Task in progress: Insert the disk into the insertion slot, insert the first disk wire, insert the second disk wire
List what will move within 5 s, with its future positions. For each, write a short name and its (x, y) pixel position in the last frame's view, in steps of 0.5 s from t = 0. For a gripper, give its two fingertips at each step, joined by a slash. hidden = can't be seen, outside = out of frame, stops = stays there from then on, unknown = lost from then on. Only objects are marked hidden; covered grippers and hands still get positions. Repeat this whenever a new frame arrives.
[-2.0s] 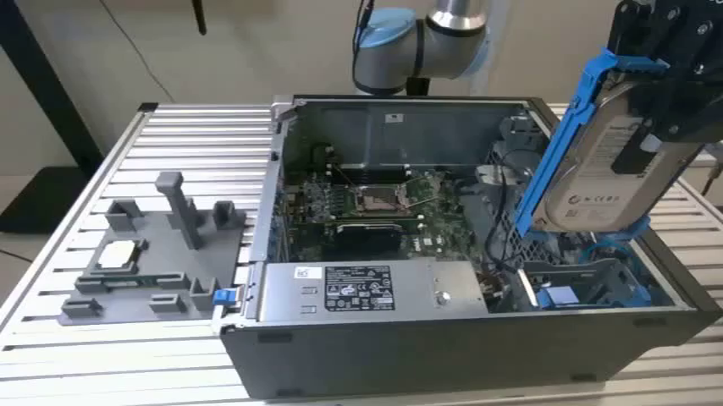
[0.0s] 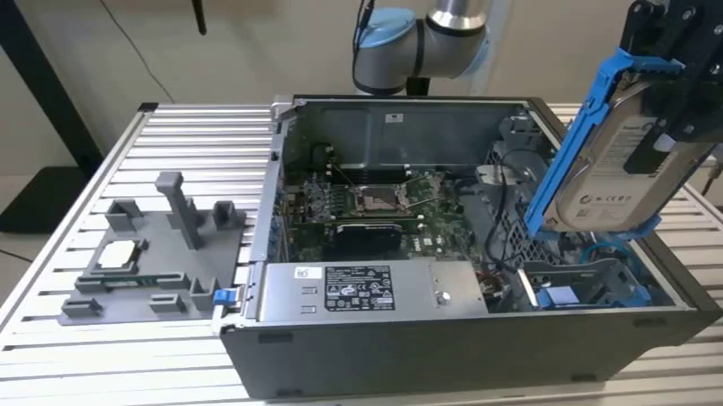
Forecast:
hard disk in blue caddy: (622, 151) (629, 151) (635, 151) (635, 152) (633, 154) (632, 157) (630, 160) (628, 163) (626, 166) (624, 170) (621, 173)
gripper: (627, 159)/(627, 159) (636, 159)/(636, 159) (641, 159)/(641, 159) (641, 160)/(641, 160) (640, 162)/(640, 162) (638, 165)/(638, 165) (636, 167)/(636, 167) (634, 170)/(634, 170) (631, 174)/(631, 174) (629, 178)/(629, 178) (627, 181)/(627, 181)

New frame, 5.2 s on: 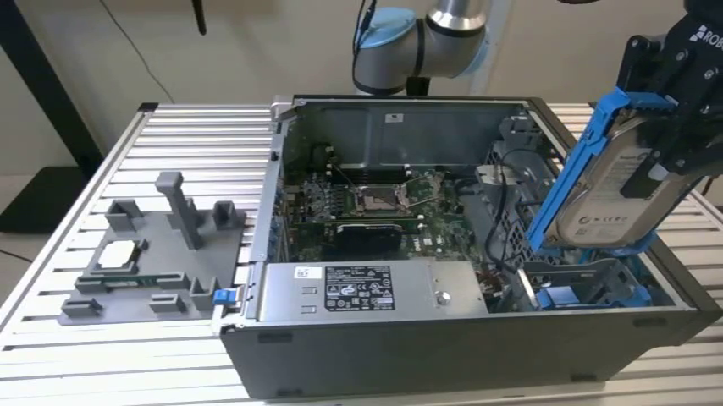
hard disk in blue caddy: (620, 175) (620, 180) (620, 185) (619, 189) (618, 192) (616, 194) (615, 197) (615, 201) (615, 206) (616, 210) (615, 213)
gripper: (626, 182)/(626, 182) (626, 187)/(626, 187) (626, 193)/(626, 193) (625, 196)/(625, 196) (625, 197)/(625, 197) (623, 199)/(623, 199) (621, 202)/(621, 202) (619, 205)/(619, 205) (620, 210)/(620, 210) (624, 214)/(624, 214) (621, 217)/(621, 217)

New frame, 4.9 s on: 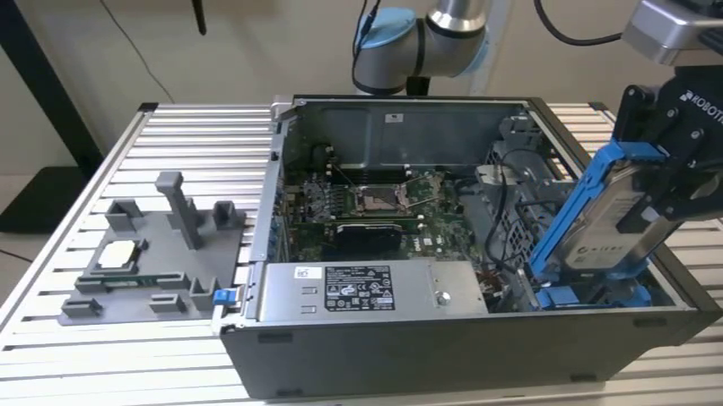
hard disk in blue caddy: (616, 212) (613, 216) (610, 219) (608, 222) (605, 225) (602, 229) (599, 232) (597, 235) (596, 237) (580, 271) (568, 297)
gripper: (622, 217)/(622, 217) (620, 220)/(620, 220) (617, 223)/(617, 223) (614, 226)/(614, 226) (611, 228)/(611, 228) (608, 231)/(608, 231) (604, 234)/(604, 234) (601, 237)/(601, 237) (598, 232)/(605, 242) (590, 191)/(638, 263) (595, 180)/(646, 252)

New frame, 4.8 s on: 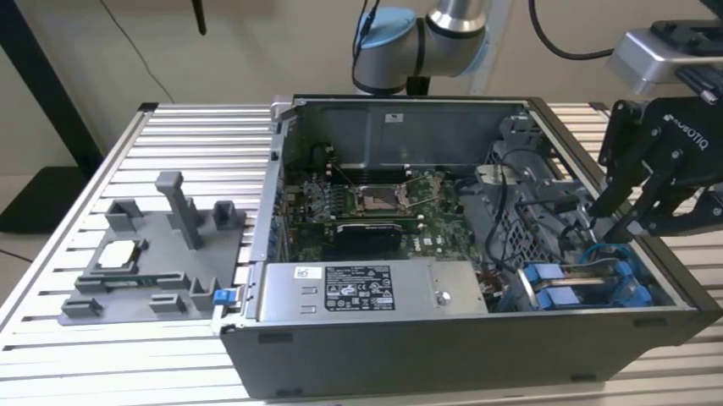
gripper: (593, 184)/(643, 256) (596, 179)/(647, 251) (596, 179)/(647, 251) (594, 178)/(645, 251) (590, 177)/(640, 248) (585, 174)/(634, 245) (579, 173)/(626, 243) (574, 172)/(621, 242) (569, 171)/(615, 241) (568, 170)/(614, 238) (559, 161)/(603, 226)

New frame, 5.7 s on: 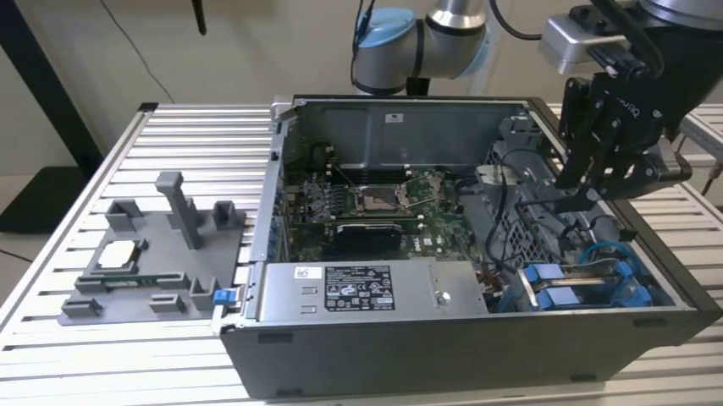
gripper: (558, 158)/(602, 221) (554, 161)/(597, 223) (551, 164)/(595, 226) (552, 165)/(597, 227) (548, 167)/(591, 229) stops

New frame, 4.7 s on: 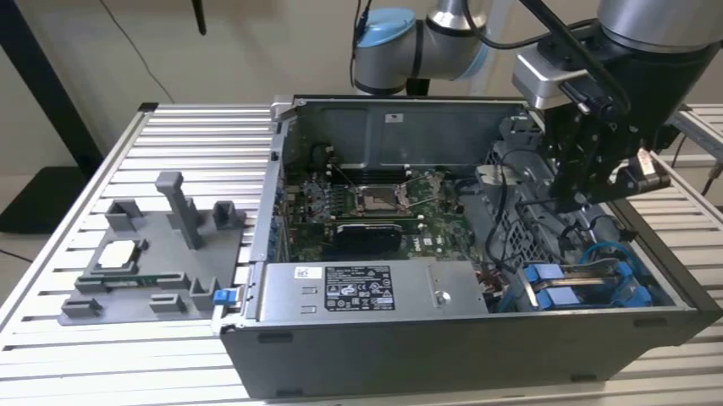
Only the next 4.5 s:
gripper: (546, 164)/(596, 225) (546, 164)/(596, 224) (546, 164)/(597, 224) (546, 164)/(597, 224) (565, 200)/(565, 200) (565, 200)/(565, 200) (565, 200)/(565, 200) (568, 201)/(568, 201) (573, 205)/(573, 205) (577, 210)/(577, 210)

